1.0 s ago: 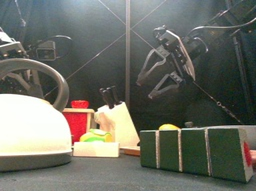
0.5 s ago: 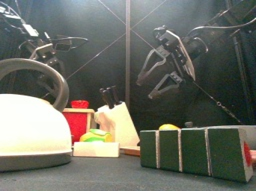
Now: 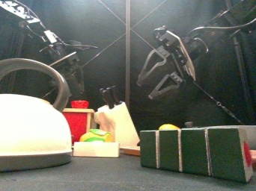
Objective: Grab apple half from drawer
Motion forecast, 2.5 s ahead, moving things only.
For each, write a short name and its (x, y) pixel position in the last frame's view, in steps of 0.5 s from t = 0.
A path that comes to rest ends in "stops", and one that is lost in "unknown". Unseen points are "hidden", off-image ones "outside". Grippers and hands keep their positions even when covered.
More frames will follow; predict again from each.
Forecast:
red apple half: (80, 104) (79, 104) (77, 104) (75, 104) (73, 104) (71, 104)
robot's left gripper: (71, 85) (75, 93) (76, 101) (76, 102) (71, 100) (70, 100)

